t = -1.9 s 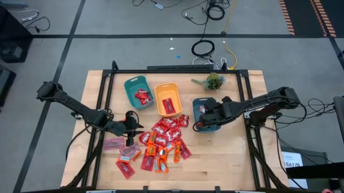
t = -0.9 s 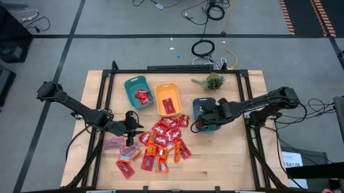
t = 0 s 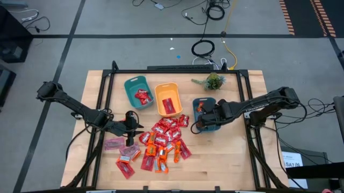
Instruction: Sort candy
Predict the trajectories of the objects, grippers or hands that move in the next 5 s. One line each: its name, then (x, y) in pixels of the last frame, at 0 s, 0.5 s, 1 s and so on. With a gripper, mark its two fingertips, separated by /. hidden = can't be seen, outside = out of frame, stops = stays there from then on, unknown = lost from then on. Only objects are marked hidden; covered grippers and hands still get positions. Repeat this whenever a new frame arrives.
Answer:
robot's right gripper: (205, 115)/(210, 111) (206, 121)/(211, 116) (209, 129)/(212, 123) (200, 133)/(201, 126) (195, 128)/(196, 122) (193, 126)/(194, 120) (191, 126)/(192, 120) (189, 128)/(190, 122) stops

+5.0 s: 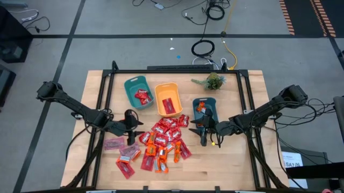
red Skittles packet: (145, 138) (145, 138) (145, 138) (146, 137) (144, 130) (142, 118) (140, 106) (138, 95) (137, 84) (136, 85) (136, 90)
robot's left gripper: (144, 124)/(145, 132) (143, 126)/(144, 134) (145, 132)/(146, 140) (143, 133)/(144, 141) (143, 135)/(143, 138) (141, 130)/(141, 131) (137, 108)/(137, 109) (131, 88)/(132, 89) (133, 82)/(134, 83) (131, 87)/(133, 88) (130, 86)/(135, 90)

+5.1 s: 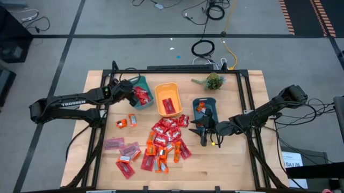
robot's left gripper: (131, 87)/(135, 91) (135, 91)/(139, 96) (134, 99)/(138, 104) (136, 107)/(139, 112) (138, 118)/(141, 124) (140, 125)/(142, 131) (146, 130)/(147, 137) (149, 131)/(150, 138) (149, 128)/(151, 137) stops

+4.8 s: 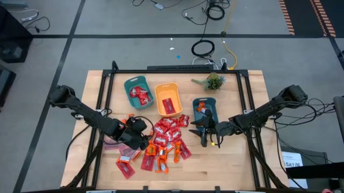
orange candy bar: (152, 138) (152, 138) (152, 138) (151, 136) hidden hidden (197, 100) (200, 106) (206, 113) (209, 117) (209, 117)
robot's left gripper: (146, 127)/(151, 135) (148, 130)/(153, 137) (148, 131)/(153, 137) (148, 133)/(150, 135) (150, 124)/(152, 126) (168, 108)/(169, 110) (194, 99)/(195, 102) (202, 102)/(203, 105) (196, 99)/(197, 106) (175, 104)/(176, 111) (155, 122)/(156, 129)
robot's right gripper: (189, 130)/(190, 123) (189, 130)/(190, 123) (189, 130)/(190, 123) (189, 130)/(190, 123) (190, 135)/(191, 129) (195, 140)/(196, 134) (196, 143)/(197, 137) (198, 146)/(198, 140) (198, 146)/(198, 140) (197, 144)/(198, 138) (195, 138)/(196, 133)

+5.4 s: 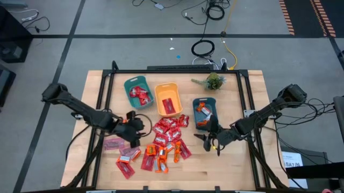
robot's left gripper: (145, 126)/(146, 133) (141, 130)/(142, 136) (142, 129)/(144, 136) (140, 126)/(143, 136) (135, 132)/(138, 142) (129, 134)/(131, 143) (129, 138)/(131, 147) (129, 139)/(131, 149) (133, 144)/(135, 154) (131, 144)/(133, 153) (131, 143)/(132, 147)

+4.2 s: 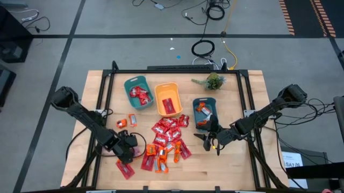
pink and red licorice packet: (131, 152) hidden hidden hidden hidden (164, 89) (165, 94) (164, 99) stops
robot's left gripper: (132, 144)/(134, 154) (131, 144)/(133, 151) (134, 142)/(134, 143) (148, 125)/(148, 127) (163, 94)/(164, 96) (167, 88)/(168, 89) (168, 89)/(169, 90) (165, 88)/(169, 92) (152, 88)/(156, 94) (141, 111)/(142, 118) (135, 127)/(136, 134)

